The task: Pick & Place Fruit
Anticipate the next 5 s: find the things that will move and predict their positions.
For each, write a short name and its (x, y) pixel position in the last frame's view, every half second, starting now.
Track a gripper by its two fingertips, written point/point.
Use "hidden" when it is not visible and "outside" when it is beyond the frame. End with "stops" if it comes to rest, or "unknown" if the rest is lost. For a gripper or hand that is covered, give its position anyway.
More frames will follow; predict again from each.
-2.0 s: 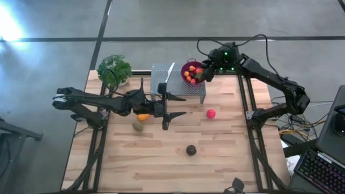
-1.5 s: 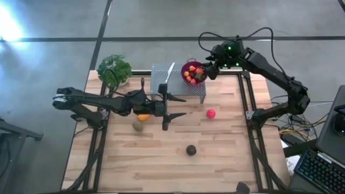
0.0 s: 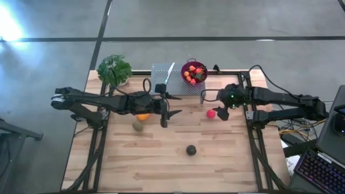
red round fruit: (211, 114) (211, 114) (211, 114) (211, 114) (211, 114) (211, 114) (211, 113) (211, 112) (211, 106) (203, 107) (193, 104)
robot's right gripper: (212, 109)/(216, 100) (211, 112)/(215, 102) (211, 114)/(214, 105) (209, 117)/(213, 108) (208, 118)/(211, 111) (207, 118)/(210, 111) (207, 117)/(210, 111) (208, 116)/(211, 109) (209, 109)/(211, 101) (207, 96)/(209, 87) (212, 98)/(213, 92)

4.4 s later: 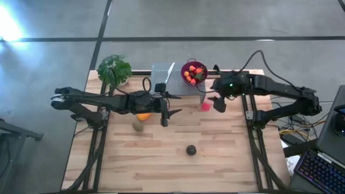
red round fruit: (205, 107) (195, 104) (188, 104) (184, 107) stops
robot's left gripper: (181, 98)/(182, 109) (181, 98)/(182, 109) (180, 100)/(180, 110) (175, 100)/(177, 110) (172, 98)/(174, 108) (163, 92)/(165, 101) (156, 90)/(159, 99) stops
robot's right gripper: (208, 99)/(210, 90) (212, 94)/(213, 87) (214, 105)/(216, 102) (203, 117)/(204, 114) (191, 114)/(194, 109) (181, 118)/(188, 111) (178, 113)/(188, 105) (177, 110)/(186, 103) (176, 110)/(185, 102) (178, 109)/(184, 104) (178, 110)/(184, 105)

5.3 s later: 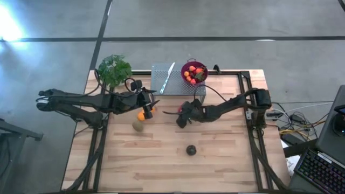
red round fruit: (183, 109) (187, 109) (190, 108) (202, 85) (203, 69) (198, 68) (194, 67) stops
robot's left gripper: (156, 91)/(159, 99) (157, 91)/(160, 100) (157, 91)/(160, 100) (157, 91)/(160, 100) (157, 91)/(160, 100) (157, 91)/(160, 100) (157, 91)/(160, 100) (157, 91)/(160, 100) (157, 91)/(160, 100) (153, 94)/(155, 103) (146, 109)/(144, 117)
robot's right gripper: (178, 113)/(183, 107) (180, 120)/(184, 113) (186, 113)/(189, 106) (197, 90)/(201, 82) (197, 74)/(202, 66) (192, 71)/(197, 64) (191, 70)/(196, 64) (191, 71)/(198, 62) (193, 70)/(198, 61) (202, 77)/(206, 70) (210, 80)/(214, 74)

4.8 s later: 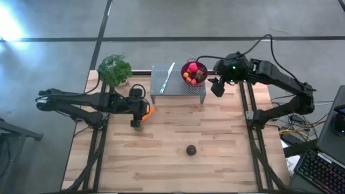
brown kiwi: (137, 126) (137, 126) (137, 126) (137, 126) (138, 126) (140, 127) (148, 135) (149, 142) (151, 141) (153, 140) (155, 140)
robot's left gripper: (149, 104)/(148, 112) (143, 114)/(142, 123) (138, 115)/(134, 126) (137, 119)/(132, 128) (140, 121)/(135, 130) (141, 122)/(136, 131) (142, 126)/(140, 136) (140, 132)/(139, 142) (146, 134)/(145, 144) (152, 137)/(151, 147) (155, 137)/(155, 147)

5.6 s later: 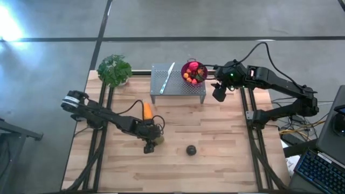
brown kiwi: (158, 140) (158, 135) (160, 130) (166, 120) (171, 114) (178, 114) (188, 110) (191, 109) (191, 109) (193, 106) (196, 97)
robot's left gripper: (157, 136)/(157, 145) (157, 136)/(157, 144) (158, 127)/(160, 135) (168, 121)/(167, 125) (171, 114)/(168, 117) (179, 116)/(176, 119) (189, 111)/(185, 114) (193, 110)/(188, 113) (192, 110)/(188, 113) (193, 110)/(187, 114) (190, 102)/(183, 106)
robot's right gripper: (211, 85)/(214, 80) (211, 85)/(214, 79) (208, 91)/(210, 86) (198, 108)/(198, 101) (192, 112)/(192, 99) (190, 114)/(189, 100) (191, 116)/(190, 104) (191, 117)/(190, 103) (191, 115)/(190, 105) (191, 115)/(190, 105) (194, 115)/(193, 105)

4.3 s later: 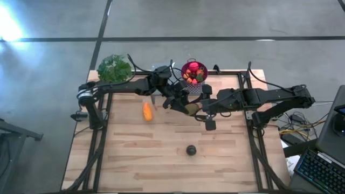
brown kiwi: (191, 109) (195, 100) (198, 91) (201, 82) (198, 76) (194, 73) (190, 72) stops
robot's left gripper: (192, 110)/(188, 113) (192, 106)/(186, 110) (187, 97)/(181, 102) (178, 83)/(176, 94) (169, 72)/(169, 85) (165, 68)/(167, 82) (165, 69)/(166, 82) (164, 70)/(166, 83) (164, 71)/(166, 84) (161, 77)/(163, 89) (152, 89)/(151, 102)
robot's right gripper: (191, 115)/(190, 105) (192, 116)/(191, 105) (196, 110)/(197, 99) (199, 87)/(202, 78) (197, 78)/(200, 70) (194, 75)/(197, 68) (189, 74)/(192, 67) (187, 76)/(191, 67) (187, 77)/(192, 66) (192, 79)/(196, 68) (200, 91)/(203, 81)

